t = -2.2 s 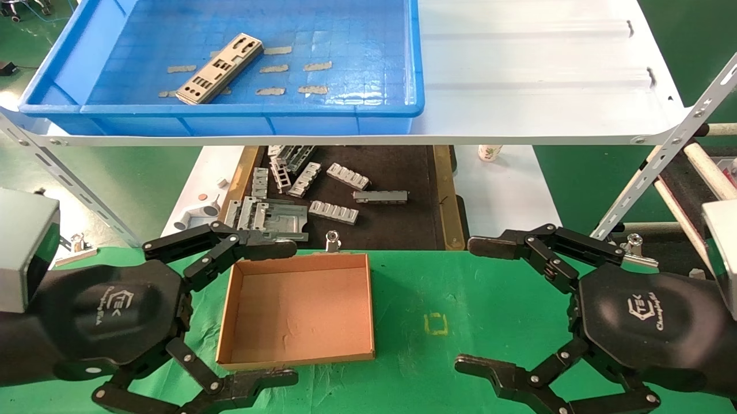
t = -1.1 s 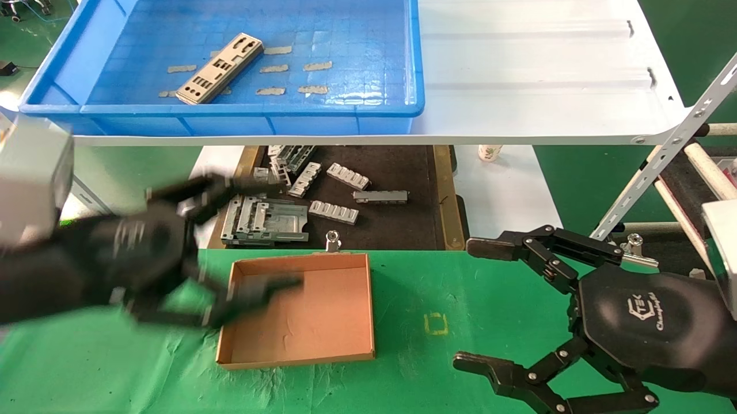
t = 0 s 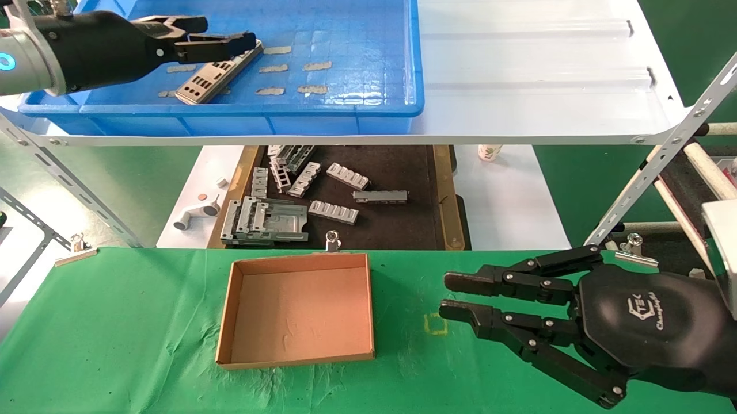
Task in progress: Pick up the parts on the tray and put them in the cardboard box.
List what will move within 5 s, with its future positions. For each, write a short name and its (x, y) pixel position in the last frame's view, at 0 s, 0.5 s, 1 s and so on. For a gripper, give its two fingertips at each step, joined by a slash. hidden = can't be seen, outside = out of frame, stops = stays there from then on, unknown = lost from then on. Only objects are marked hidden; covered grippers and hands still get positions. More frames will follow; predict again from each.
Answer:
metal plate with port cutouts: (219, 68) (219, 68) (219, 68) (220, 68) (232, 63) (257, 52) (280, 64) (282, 229) (296, 311) (302, 315) (305, 306)
left gripper: (206, 24)/(253, 41) (201, 44)/(251, 63) (208, 44)/(255, 65) (218, 46)/(254, 61) (234, 43)/(256, 58) (256, 31)/(274, 56) (283, 42)/(294, 78) (287, 202)/(285, 249) (311, 291)/(310, 328) (319, 295)/(320, 329) (321, 282)/(324, 317)

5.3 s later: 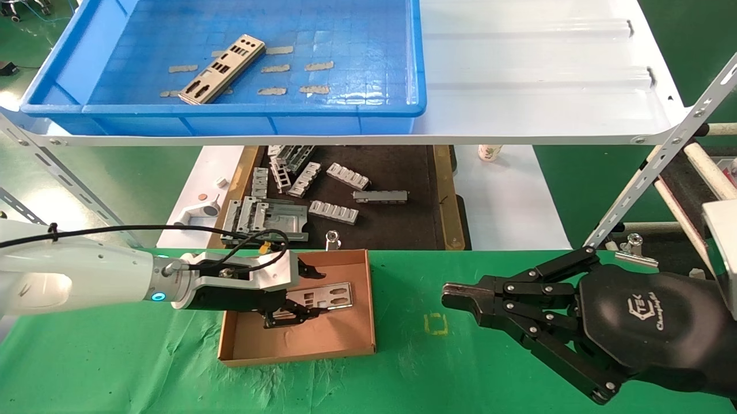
left gripper: (322, 275)/(327, 310) (321, 259)/(327, 312) (313, 243)/(331, 307) (305, 227)/(335, 302) (301, 223)/(327, 310) (299, 232)/(312, 336) (294, 249)/(298, 378) stops
right gripper: (444, 291)/(442, 299) (444, 291)/(442, 299) (446, 281)/(441, 310) (448, 272)/(440, 321) (457, 258)/(446, 341) (466, 248)/(453, 358) (469, 245)/(455, 363) stops

